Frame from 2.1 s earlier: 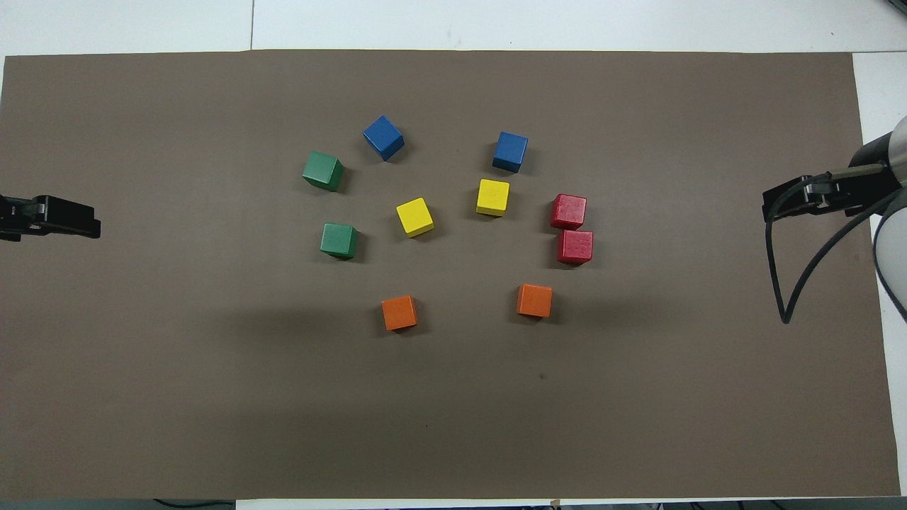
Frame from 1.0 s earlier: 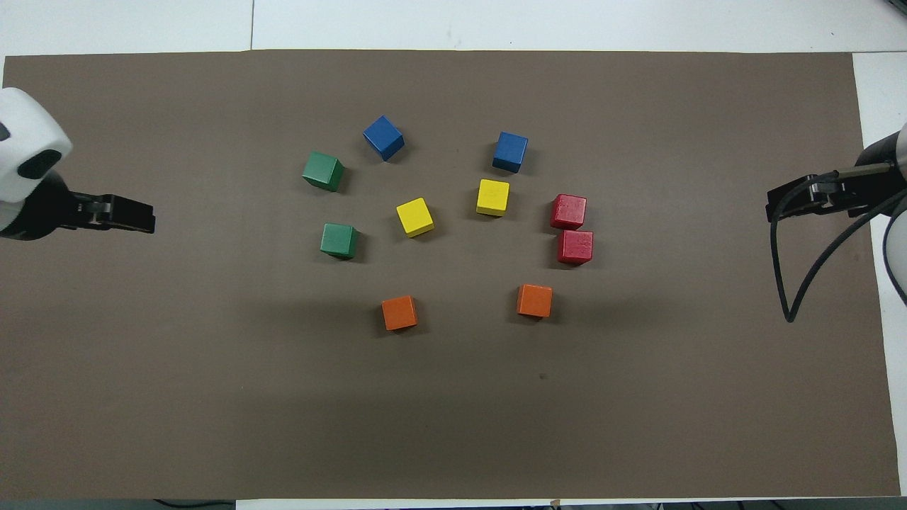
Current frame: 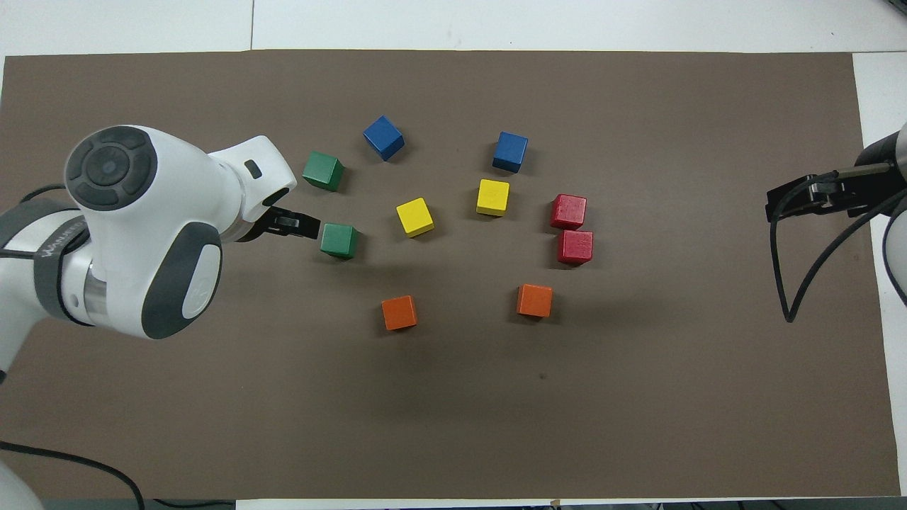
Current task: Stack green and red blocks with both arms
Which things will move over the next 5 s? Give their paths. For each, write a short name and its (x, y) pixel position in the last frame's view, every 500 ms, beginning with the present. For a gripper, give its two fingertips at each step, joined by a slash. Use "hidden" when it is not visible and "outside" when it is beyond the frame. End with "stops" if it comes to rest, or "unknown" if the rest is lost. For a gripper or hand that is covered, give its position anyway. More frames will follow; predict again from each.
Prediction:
green block: (337, 241) (337, 241) (337, 241) (336, 240) (255, 239) (133, 245) (114, 264) stops
red block: (575, 246) (575, 246) (575, 246) (575, 246) (574, 246) (572, 246) (574, 244) (617, 219) (709, 185) (731, 203) (731, 220)
robot's left gripper: (339, 228)/(287, 217) (357, 235)/(308, 225) (358, 235)/(315, 227) (351, 234)/(324, 230) (244, 213)/(213, 214) (129, 249)/(100, 249) (134, 259)/(106, 259) (137, 259)/(109, 260) (134, 241)/(84, 239) (187, 186)/(134, 191) (291, 154)/(240, 155)
robot's right gripper: (840, 206)/(764, 209) (707, 207)/(642, 205) (638, 226)/(583, 218) (616, 238)/(566, 226) (615, 251)/(566, 239) (603, 252)/(555, 242) (591, 252)/(562, 246) (657, 203)/(625, 200) (758, 184)/(727, 187) (745, 207)/(716, 210) (747, 223)/(718, 228)

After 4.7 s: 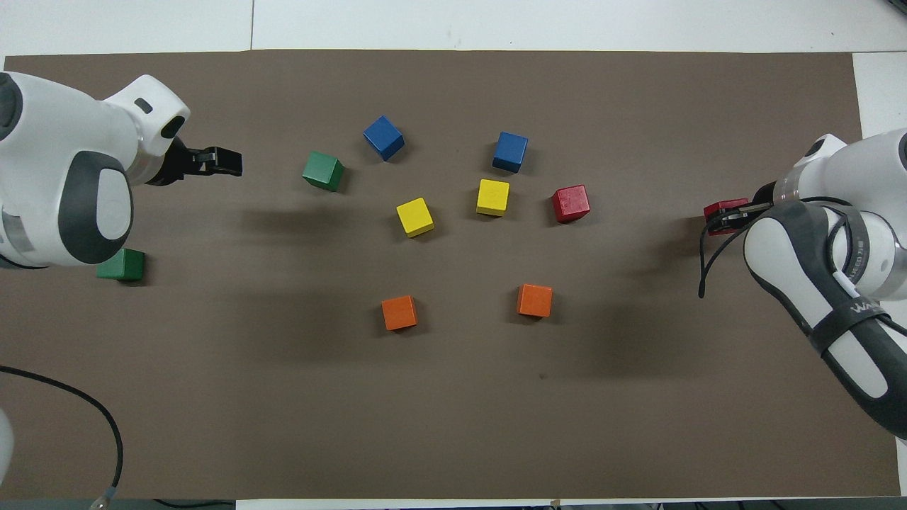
green block: (323, 171) (323, 171) (323, 171) (323, 171) (323, 171) (323, 171) (309, 169) (223, 157) (103, 211) (88, 238) (88, 252)
robot's left gripper: (235, 167)/(182, 171) (315, 154)/(266, 154) (332, 154)/(284, 149) (345, 166)/(300, 159) (336, 169)/(294, 159) (342, 169)/(304, 160) (332, 171)/(306, 166) (221, 158)/(191, 153) (95, 223)/(66, 215) (99, 242)/(70, 235) (111, 249)/(82, 242)
robot's right gripper: (742, 220)/(713, 223) (753, 225)/(723, 230) (751, 225)/(721, 229) (745, 228)/(716, 232) (741, 227)/(712, 231) (742, 226)/(710, 230) (759, 212)/(709, 218) (747, 172)/(687, 176) (638, 181)/(581, 182) (613, 198)/(561, 203) (610, 202)/(559, 208)

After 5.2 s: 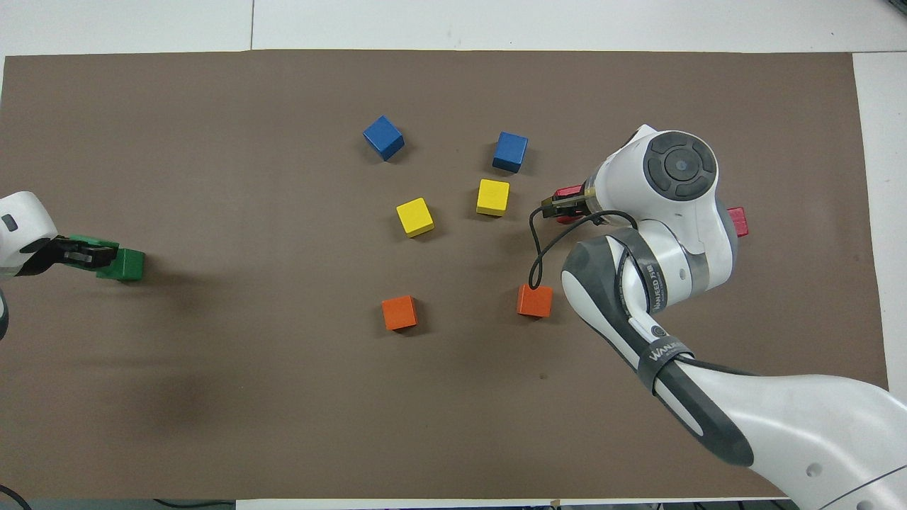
red block: (570, 204) (570, 204) (570, 204) (570, 204) (583, 193) (623, 164) (744, 163) (769, 194) (750, 214) (744, 216) (740, 218)
robot's left gripper: (112, 250)/(83, 243) (115, 251)/(86, 245) (117, 254)/(88, 247) (121, 254)/(76, 245) (114, 242)/(62, 231) (84, 217)/(28, 209) (52, 223)/outside (53, 224)/outside (67, 229)/outside (69, 245)/outside (88, 243)/(17, 251)
robot's right gripper: (608, 201)/(558, 207) (605, 201)/(556, 206) (602, 202)/(553, 208) (601, 200)/(553, 205) (588, 196)/(560, 199) (641, 159)/(608, 161) (817, 157)/(782, 163) (787, 187)/(755, 193) (775, 206)/(743, 210) (767, 207)/(735, 210) (761, 206)/(730, 209)

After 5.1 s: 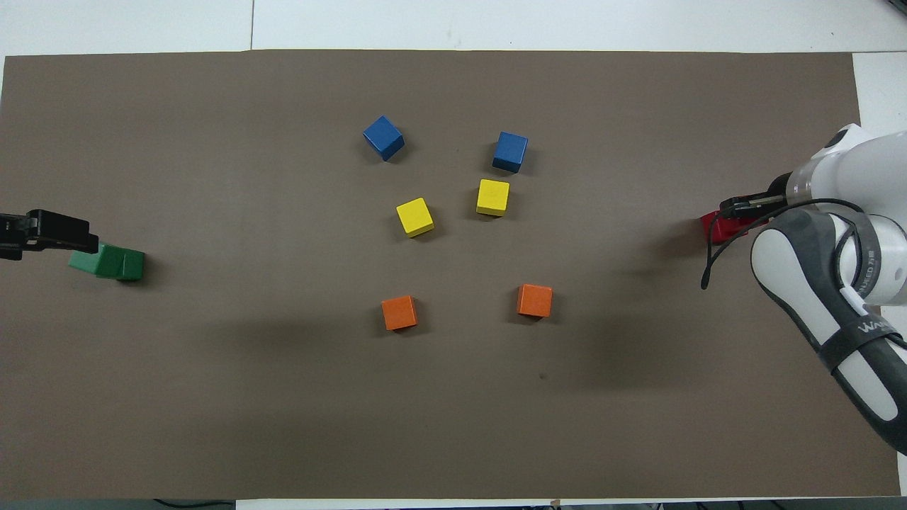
robot's right gripper: (761, 207)/(730, 210) (759, 210)/(728, 213) (757, 212)/(726, 215) (758, 212)/(727, 215) (758, 211)/(728, 216) (758, 211)/(728, 216) (757, 211)/(727, 216) (758, 211)/(727, 216) (756, 211)/(726, 216) (770, 209)/(717, 218) (787, 193)/(732, 200)

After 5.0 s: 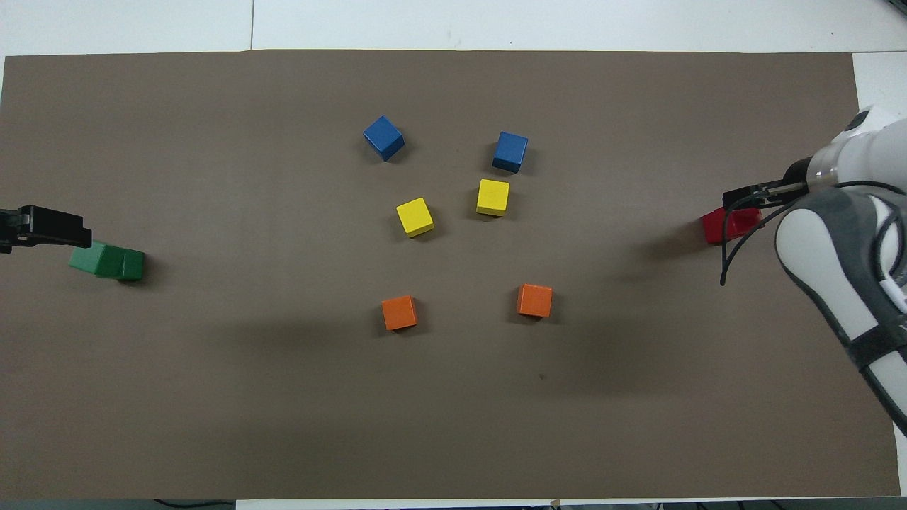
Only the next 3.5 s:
robot's right gripper: (783, 196)/(728, 203) (828, 192)/(761, 199) (849, 212)/(776, 219) (856, 211)/(780, 219) (800, 208)/(724, 220) (819, 207)/(741, 216) (854, 210)/(775, 215) (867, 213)/(788, 215)

